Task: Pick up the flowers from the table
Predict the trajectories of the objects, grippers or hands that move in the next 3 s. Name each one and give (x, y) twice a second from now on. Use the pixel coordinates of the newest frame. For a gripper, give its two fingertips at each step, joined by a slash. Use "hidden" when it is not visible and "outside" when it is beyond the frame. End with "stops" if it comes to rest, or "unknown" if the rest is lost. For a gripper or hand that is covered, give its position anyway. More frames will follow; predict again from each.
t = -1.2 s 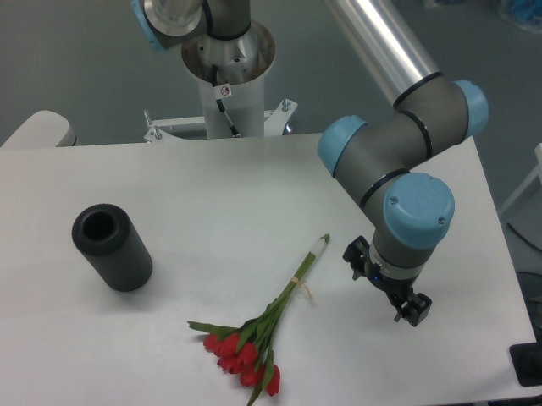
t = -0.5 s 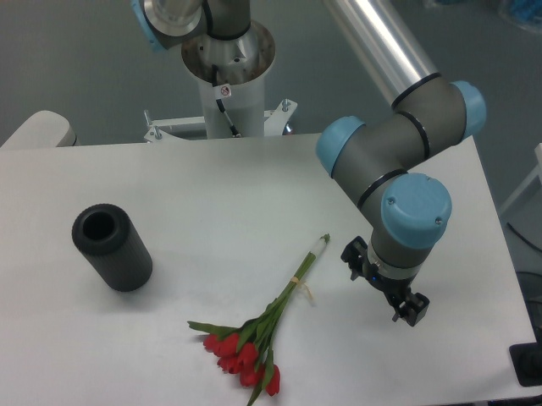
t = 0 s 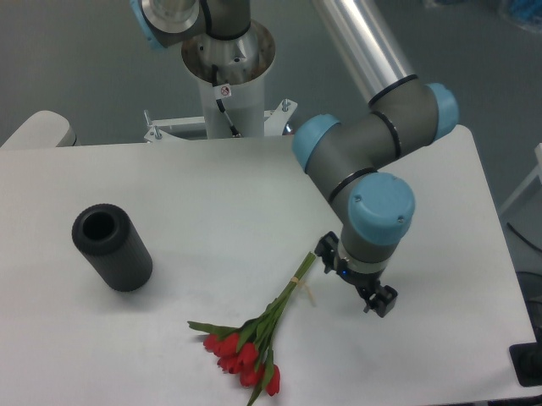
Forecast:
bunch of red tulips: (262, 327) (262, 327) (262, 327) (262, 327) (266, 332) (273, 337) (302, 331)
gripper: (366, 304)/(330, 269) (335, 309)/(301, 275) (309, 311)/(272, 283) (300, 320)/(262, 295) (288, 316)/(274, 307) (293, 321)/(282, 315) (318, 322)/(312, 318)

